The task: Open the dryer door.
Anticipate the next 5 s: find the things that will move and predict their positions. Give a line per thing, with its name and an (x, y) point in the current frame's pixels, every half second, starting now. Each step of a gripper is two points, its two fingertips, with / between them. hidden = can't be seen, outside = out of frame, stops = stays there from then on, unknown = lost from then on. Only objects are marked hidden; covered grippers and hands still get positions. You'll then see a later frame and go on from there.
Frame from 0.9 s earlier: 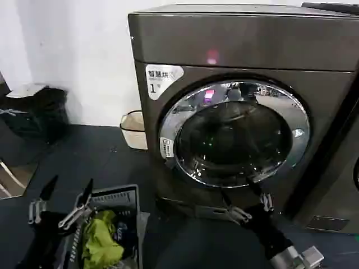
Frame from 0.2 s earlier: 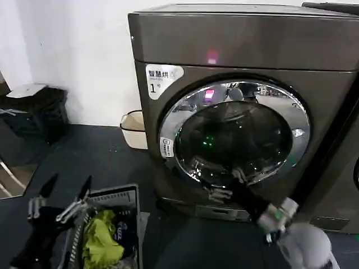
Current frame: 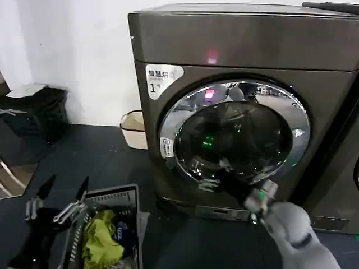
round chrome-rimmed dryer door: (234, 134) (234, 134) (234, 134) (234, 142) (238, 153) (243, 166) (244, 169) (251, 178) (284, 196) (314, 201) (336, 201)
left gripper: (55, 174)/(88, 176) (43, 177)/(77, 178) (35, 177)/(70, 177) (45, 170)/(77, 175) (68, 159)/(91, 166) (114, 153)/(131, 165) (161, 165)/(176, 182) (200, 177)/(211, 200) (234, 187)/(243, 214) (269, 198)/(281, 228) (306, 208)/(319, 240)
right gripper: (187, 174)/(210, 157) (165, 162)/(186, 147) (164, 163)/(181, 145) (169, 194)/(179, 167) (178, 227)/(183, 189) (206, 242)/(205, 206) (247, 228)/(254, 198) (320, 226)/(324, 196) outside outside outside

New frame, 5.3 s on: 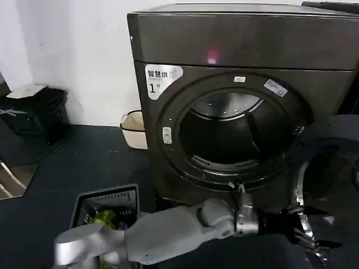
round chrome-rimmed dryer door: (346, 200) (349, 197) (352, 195) stops
left gripper: (328, 213)/(342, 245) (326, 190)/(345, 222) (325, 167)/(348, 200) (274, 155)/(295, 181) (215, 166)/(233, 192) (156, 182)/(169, 212) (113, 198)/(122, 228) (89, 212)/(90, 239) (80, 218)/(77, 245) (77, 219)/(73, 246) (76, 219)/(71, 245)

